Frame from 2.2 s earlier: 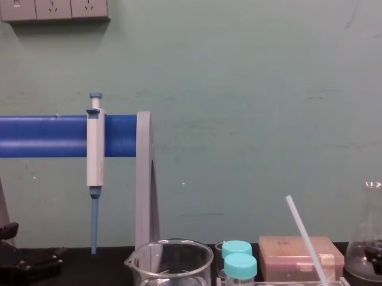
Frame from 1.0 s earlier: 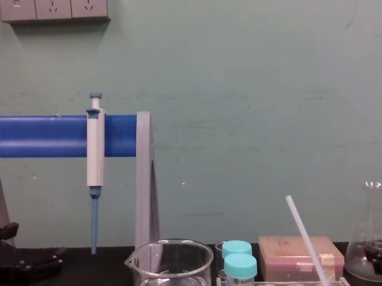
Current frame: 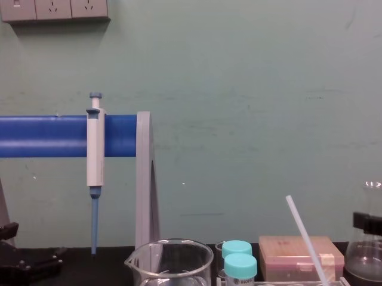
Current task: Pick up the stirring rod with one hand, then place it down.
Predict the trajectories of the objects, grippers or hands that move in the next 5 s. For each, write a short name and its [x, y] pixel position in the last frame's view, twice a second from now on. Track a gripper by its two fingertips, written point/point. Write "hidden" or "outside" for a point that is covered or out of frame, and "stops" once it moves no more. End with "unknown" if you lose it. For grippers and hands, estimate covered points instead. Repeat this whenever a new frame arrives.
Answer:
white translucent stirring rod: [321, 273] [321, 273] [321, 273] [321, 273] [321, 273] [321, 273] [319, 261] [323, 247] [330, 206] [334, 147] [336, 115]
right black gripper: [380, 234]/[356, 220] [345, 238]/[339, 224] [311, 242]/[323, 228] [276, 246]/[307, 232] [281, 243]/[304, 233] [290, 240]/[301, 235] [293, 226]/[299, 223] [301, 210]/[308, 207] [311, 169]/[319, 166] [319, 109]/[328, 106] [323, 75]/[332, 74]

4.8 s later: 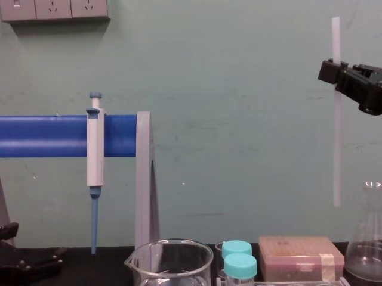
white translucent stirring rod: [337, 112] [335, 121] [334, 128] [334, 128] [334, 128] [335, 129] [334, 130] [333, 131] [332, 132] stops
right black gripper: [324, 72]/[333, 70] [322, 80]/[331, 79] [320, 87]/[329, 85] [320, 87]/[329, 85] [320, 88]/[329, 86] [321, 88]/[330, 86] [320, 90]/[329, 88] [319, 91]/[328, 89] stops

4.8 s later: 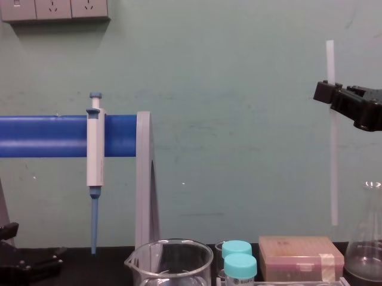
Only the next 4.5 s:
white translucent stirring rod: [333, 133] [333, 137] [337, 175] [337, 200] [334, 228] [332, 253] [329, 269] [318, 273] stops
right black gripper: [319, 92]/[328, 90] [318, 95]/[328, 93] [321, 133]/[331, 131] [321, 159]/[330, 156] [318, 187]/[327, 184] [315, 214]/[323, 210] [311, 230]/[320, 225] [311, 231]/[326, 224] [346, 234]/[360, 233] [366, 237]/[380, 238]

